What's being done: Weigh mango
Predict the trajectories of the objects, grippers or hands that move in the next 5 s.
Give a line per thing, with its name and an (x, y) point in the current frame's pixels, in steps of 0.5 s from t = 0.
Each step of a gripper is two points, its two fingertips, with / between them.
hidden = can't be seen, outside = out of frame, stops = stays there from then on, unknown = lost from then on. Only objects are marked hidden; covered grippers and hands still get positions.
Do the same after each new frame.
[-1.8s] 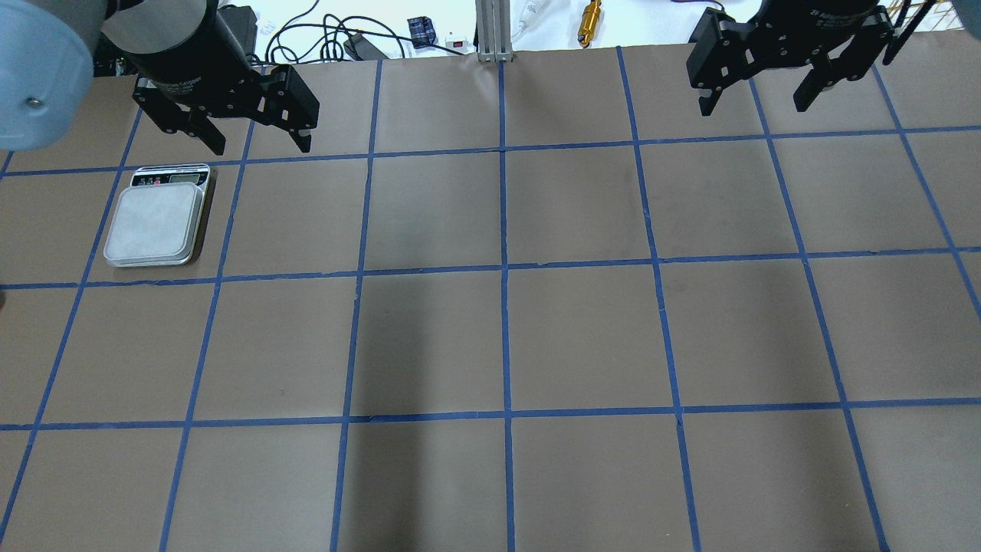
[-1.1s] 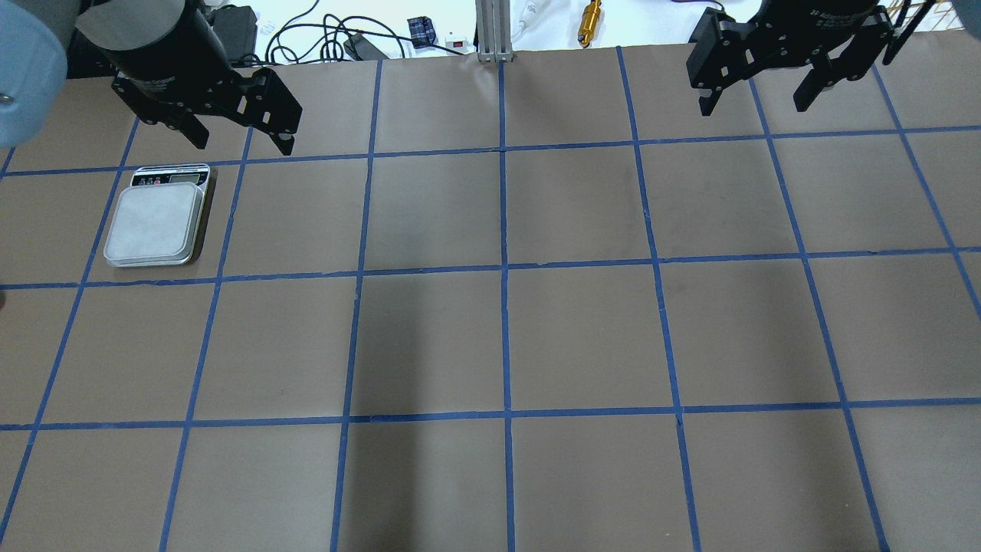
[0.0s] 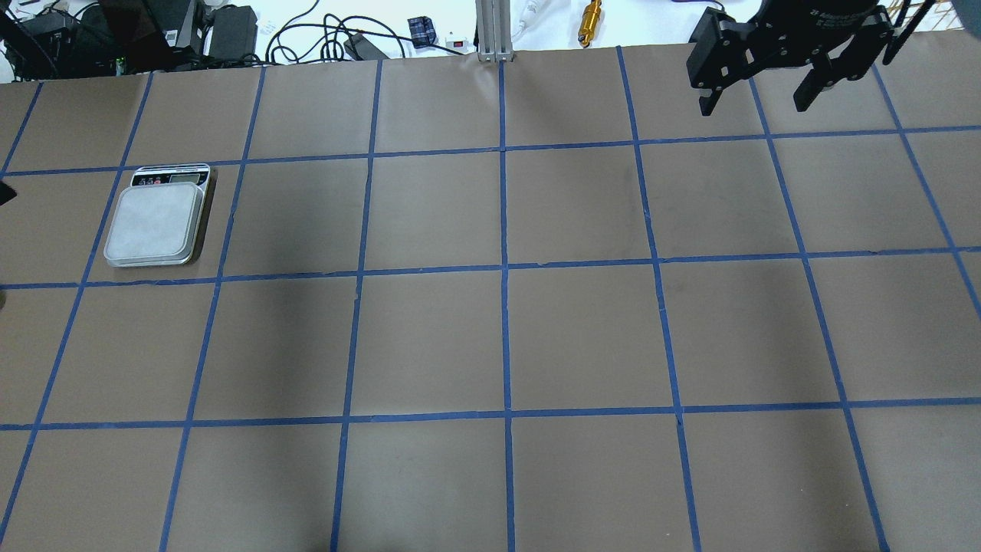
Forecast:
robot's left gripper: outside/(6, 201) outside outside outside outside outside outside outside outside outside outside

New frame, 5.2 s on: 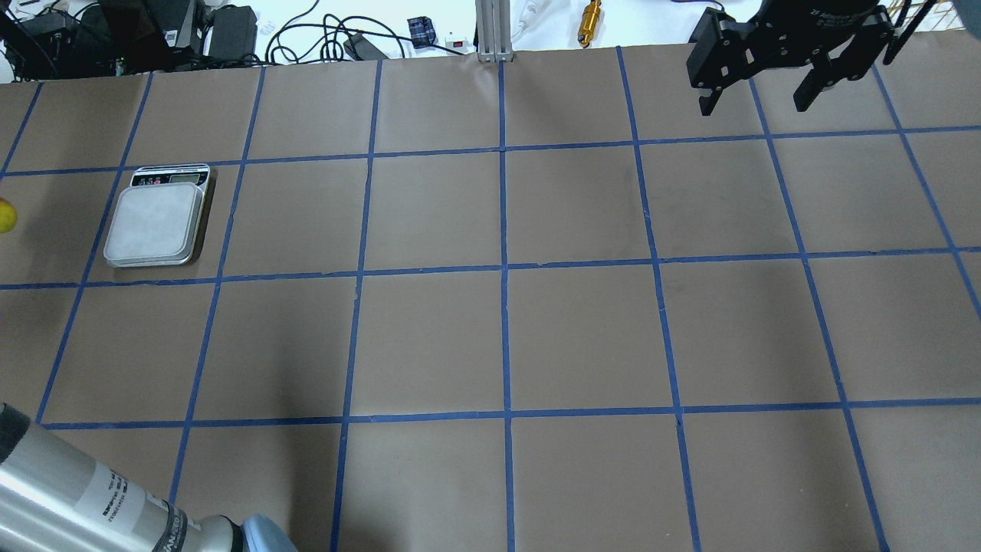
red-yellow mango: (2, 215) (65, 193) (124, 192) (135, 202) stops
robot's left gripper: (1, 211)/outside (89, 189)/(82, 219) (135, 194)/(129, 222) (148, 204)/(143, 232) (153, 197)/(149, 230) (128, 178)/(124, 223) (63, 166)/(57, 217) (10, 183)/(17, 236) (7, 200)/(43, 241) (109, 194)/(171, 217) (198, 196)/(273, 204)

